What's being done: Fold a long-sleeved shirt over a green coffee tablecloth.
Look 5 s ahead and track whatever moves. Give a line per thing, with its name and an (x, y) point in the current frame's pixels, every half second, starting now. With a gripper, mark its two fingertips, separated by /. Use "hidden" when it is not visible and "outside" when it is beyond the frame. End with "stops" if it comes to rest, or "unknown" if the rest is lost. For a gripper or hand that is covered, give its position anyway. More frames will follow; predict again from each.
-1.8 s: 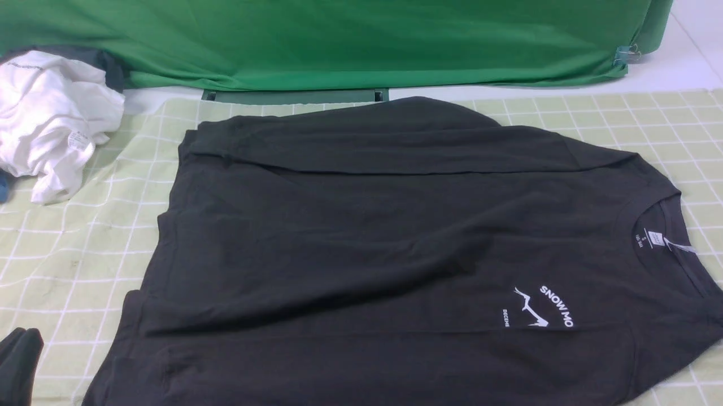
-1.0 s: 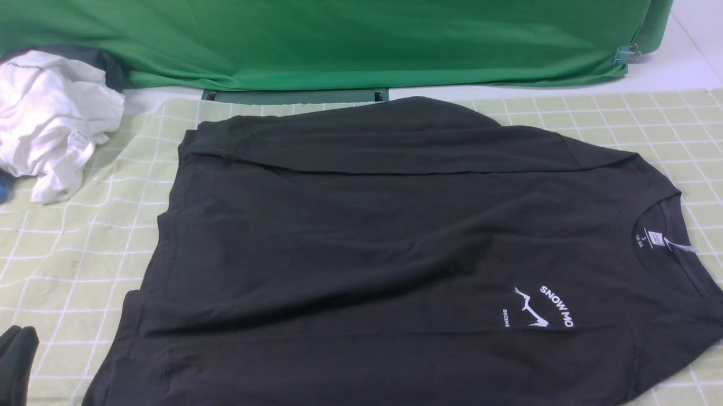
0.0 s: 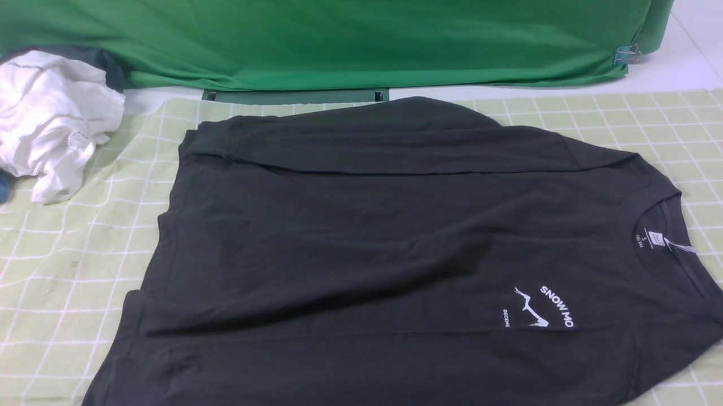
robot's left gripper: outside (112, 345)/(112, 345) (118, 354)/(127, 354) (113, 362)/(152, 361) (117, 365)/(119, 365) (111, 256)/(113, 256) (158, 110)/(160, 111) (189, 128)/(194, 129) (141, 140)/(164, 144) (113, 298)/(113, 298) (90, 373)/(90, 373)
robot's right gripper: outside outside outside (720, 223)/(721, 223) (720, 223)/(721, 223) (720, 220)/(721, 219) (720, 218)/(722, 217) (706, 228)/(711, 226) (585, 318)/(607, 302) (473, 405)/(498, 378) outside/(473, 393)

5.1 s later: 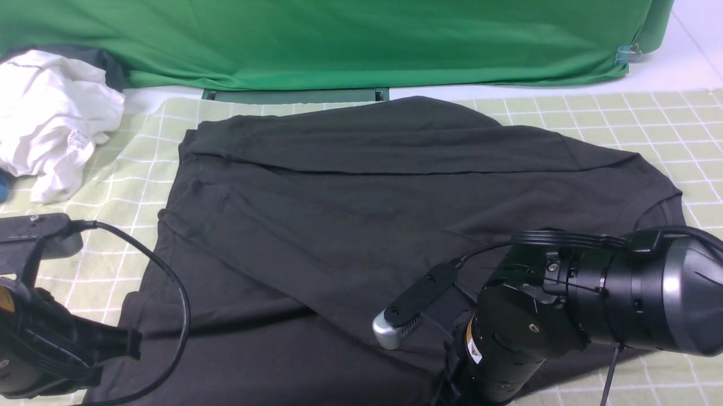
robot's left gripper: (90, 373)/(90, 373) (88, 376)/(89, 375) (80, 386)/(88, 386) outside/(142, 404) outside/(145, 405) outside outside (75, 255)/(103, 250) (162, 145)/(175, 142) (178, 174)/(218, 164) (195, 161)/(198, 160)
robot's right gripper: outside/(471, 396) outside outside outside (481, 405)/(508, 372) (494, 393)/(521, 358) (485, 385)/(512, 351) (521, 310)/(526, 304) (633, 209)/(633, 209) (634, 212)/(635, 211) (637, 215)/(637, 215)

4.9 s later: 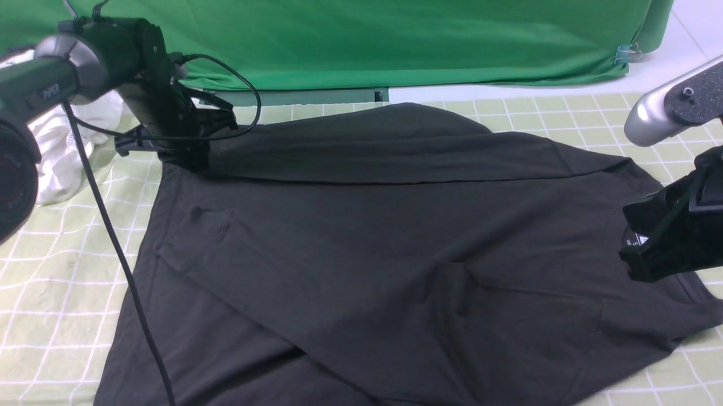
black long-sleeved shirt: (391, 265) (391, 268) (391, 272) (386, 276) (385, 278) stops
robot's left gripper: (195, 164)/(203, 162) (190, 152)/(192, 151) (179, 191)/(182, 191) (167, 309)/(170, 309) (135, 369)/(175, 367) outside outside outside outside outside outside
robot's right gripper: (636, 214)/(637, 214) (639, 219)/(641, 218) (649, 214)/(652, 212) (651, 216)/(654, 215) (650, 217)/(654, 215) (648, 216)/(654, 213) (644, 217)/(651, 213) (636, 268)/(641, 262) (556, 403)/(561, 389) outside outside

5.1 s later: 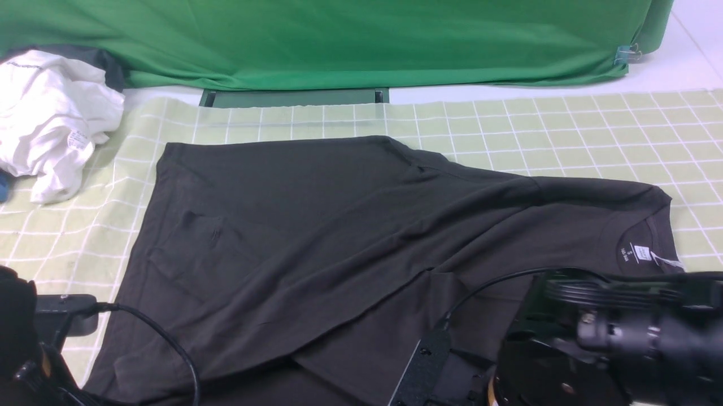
black long-sleeved shirt: (382, 282) (385, 290) (385, 290) (385, 290) (385, 290) (384, 288) (371, 269) (382, 251) (398, 235) stops
robot's left gripper: outside (68, 400)/(70, 400) outside outside outside outside (111, 358)/(113, 358) (84, 205)/(85, 205) (121, 149)/(122, 149) (173, 183)/(175, 183) (191, 195)/(232, 201)
robot's right gripper: outside outside (528, 404)/(529, 402) (506, 393)/(507, 390) (504, 391)/(505, 389) (503, 389)/(504, 386) (488, 326)/(489, 323) (512, 200)/(513, 197) (494, 139)/(496, 137) (477, 151)/(479, 149) (478, 162)/(480, 160)

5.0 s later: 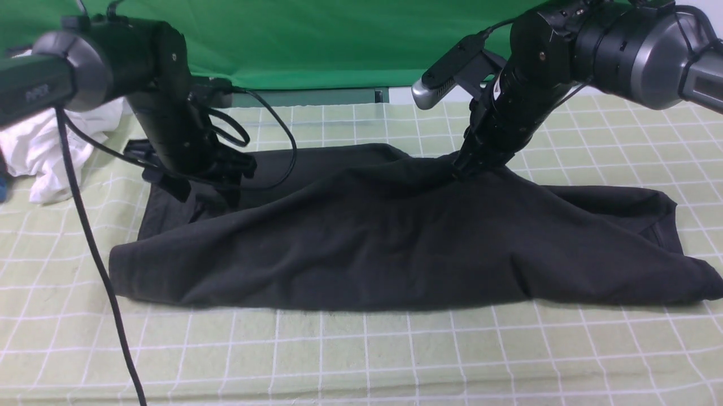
black long-sleeved shirt: (395, 233) (391, 226) (386, 219) (382, 214) (380, 217) (378, 221) (378, 221) (378, 221) (381, 221) stops
robot's left gripper: (191, 195)/(232, 201) (208, 208)/(210, 208) (163, 107)/(165, 108) (164, 132)/(167, 133) (112, 85)/(155, 92) (179, 118)/(181, 118) (230, 262)/(230, 262) (227, 268)/(228, 268) stops
robot's right gripper: (478, 162)/(480, 160) (477, 162)/(479, 160) (465, 131)/(467, 129) (442, 135)/(452, 126) (454, 91)/(488, 65) (629, 74)/(629, 74) (681, 174)/(716, 169) (646, 227)/(680, 227) (654, 248)/(659, 247) (699, 189)/(702, 189) (700, 239)/outside

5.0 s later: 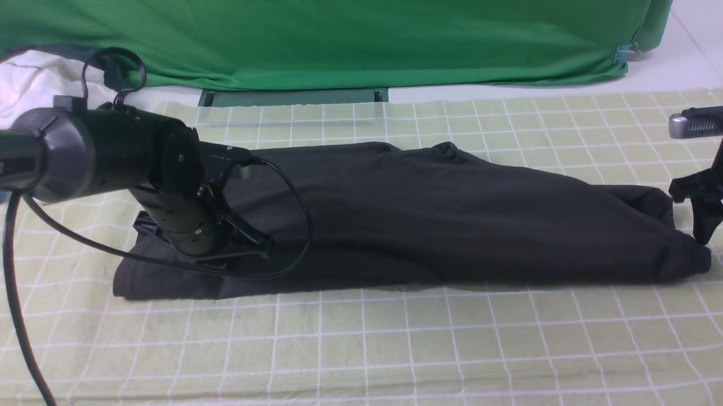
robot's left gripper: (226, 268)/(227, 268) (226, 268)/(227, 269) (226, 268)/(227, 268) (227, 267)/(228, 267) (227, 267)/(228, 267) (227, 267)/(228, 267) (209, 220)/(211, 220) (145, 120)/(153, 119) (169, 159)/(205, 154) (196, 158)/(199, 158) (164, 117)/(165, 117)
robot's right gripper: (700, 239)/outside (632, 187)/(665, 184) (614, 216)/(640, 213) (637, 174)/(641, 174) (648, 187)/(657, 185) (667, 135)/(685, 132) (556, 110)/(557, 110) (552, 127)/(555, 126) stops

